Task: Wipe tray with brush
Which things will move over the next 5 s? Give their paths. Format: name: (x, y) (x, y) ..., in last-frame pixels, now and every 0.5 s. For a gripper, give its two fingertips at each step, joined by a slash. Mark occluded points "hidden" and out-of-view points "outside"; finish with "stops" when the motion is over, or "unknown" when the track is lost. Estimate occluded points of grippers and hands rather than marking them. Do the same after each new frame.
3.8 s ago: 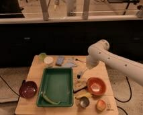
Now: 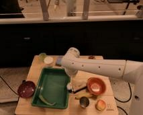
white dish brush: (70, 84) (71, 83) (70, 82) (68, 82) (65, 82) (62, 83) (62, 82) (63, 79) (60, 78) (56, 82) (60, 85)
robot's right gripper: (72, 78)/(71, 77) (74, 76)/(73, 76) (73, 75)/(72, 75) (69, 75)/(68, 75) (66, 76)/(65, 75) (65, 77)/(64, 76) (65, 78)/(65, 77) (67, 75)/(67, 74) (64, 72)/(63, 71) (58, 76)/(57, 76) (62, 81)/(61, 81)

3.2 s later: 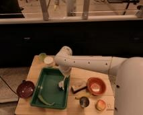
white dish brush: (63, 82) (64, 78) (57, 78) (55, 86) (63, 84) (61, 79) (52, 82) (58, 83) (64, 83) (57, 81) (49, 83)
robot's right gripper: (66, 77)/(65, 77) (68, 73)/(67, 73) (60, 72)/(59, 72) (57, 80)/(57, 80) (65, 79)/(64, 78) (63, 74)/(63, 74) (54, 76)/(53, 76) (56, 83)/(55, 83) (66, 77)/(65, 77) (61, 74)/(60, 74) (50, 77)/(49, 77)

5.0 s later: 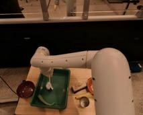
white dish brush: (49, 83) (53, 88) (63, 84) (59, 81) (54, 81) stops
robot's right gripper: (50, 77)/(49, 77) (54, 81)/(53, 81) (64, 78)/(63, 78) (61, 75)/(60, 75) (56, 74)/(55, 74) stops

